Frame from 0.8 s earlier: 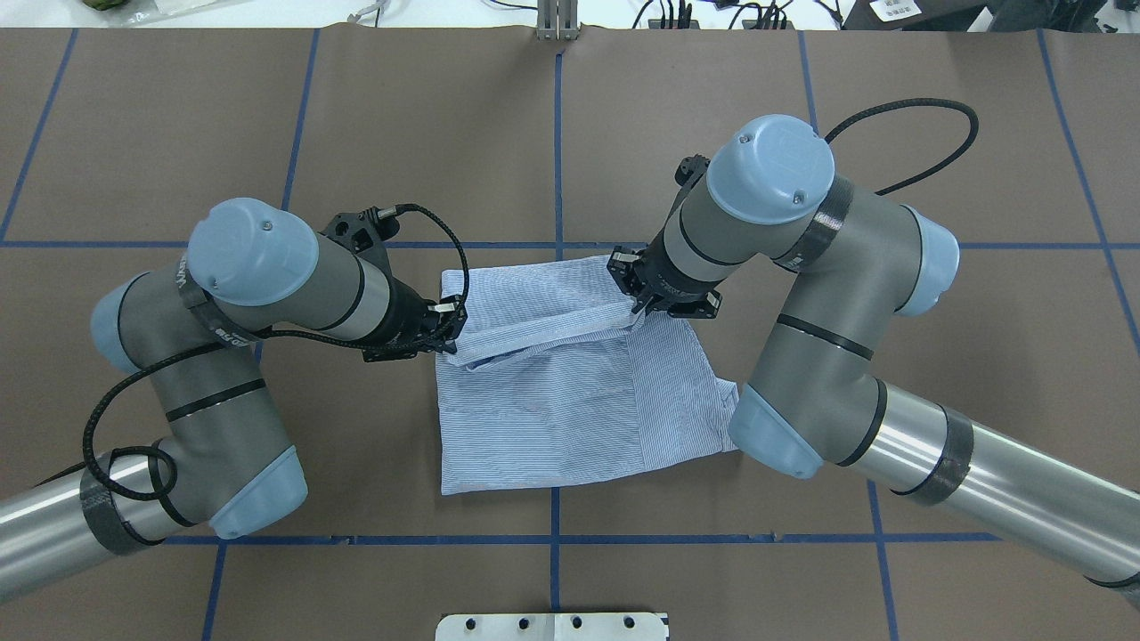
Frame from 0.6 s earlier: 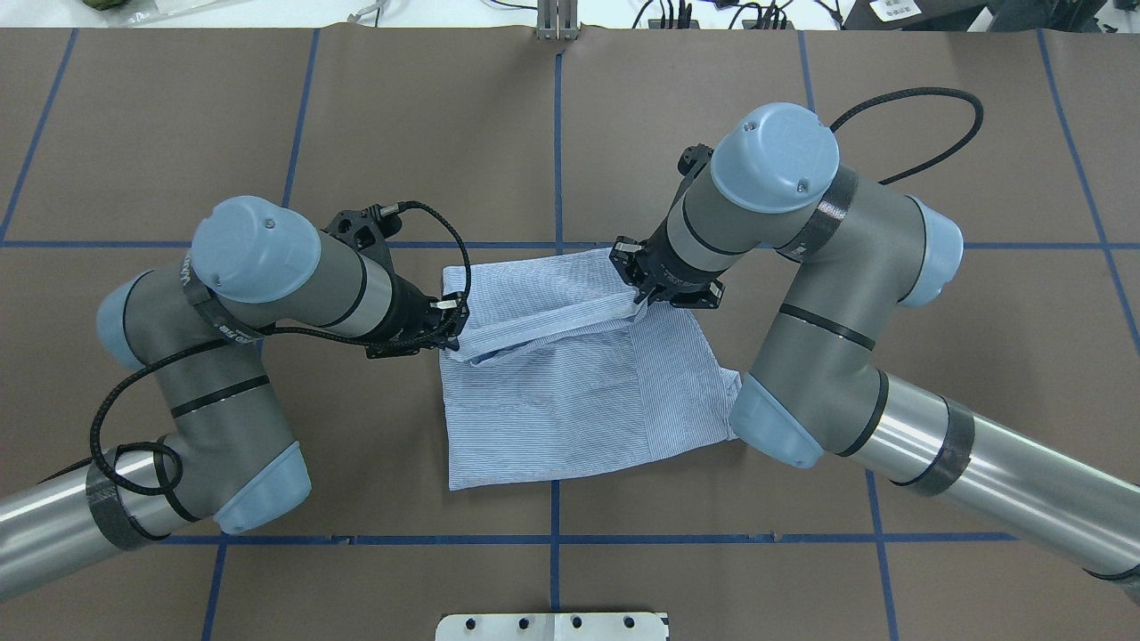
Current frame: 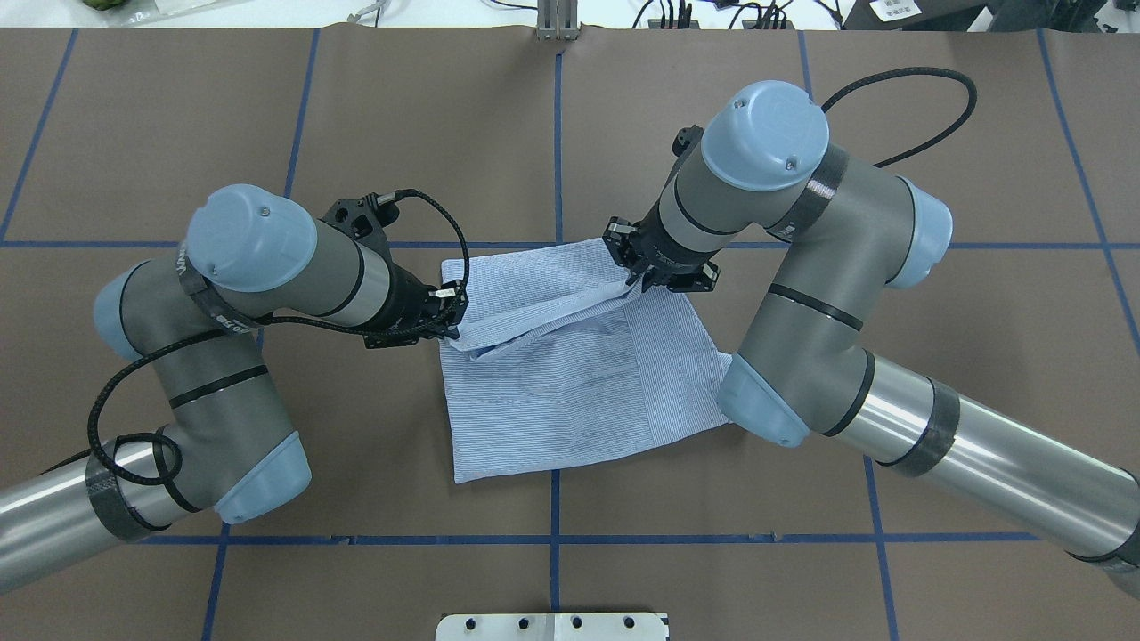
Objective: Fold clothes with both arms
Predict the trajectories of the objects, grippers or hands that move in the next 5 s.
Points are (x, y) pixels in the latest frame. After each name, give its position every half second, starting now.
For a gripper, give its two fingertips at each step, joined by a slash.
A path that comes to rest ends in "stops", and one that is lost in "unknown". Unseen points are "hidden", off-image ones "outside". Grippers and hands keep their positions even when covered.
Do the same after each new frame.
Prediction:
robot's left gripper: (452, 333)/(454, 332) (422, 327)/(465, 307) (377, 292)/(439, 264) (269, 232)/(335, 217) (52, 160)/(123, 167) outside outside outside outside outside outside
robot's right gripper: (633, 280)/(642, 284) (606, 249)/(662, 278) (590, 254)/(658, 276) (682, 187)/(755, 194) (913, 126)/(987, 121) outside outside outside outside outside outside

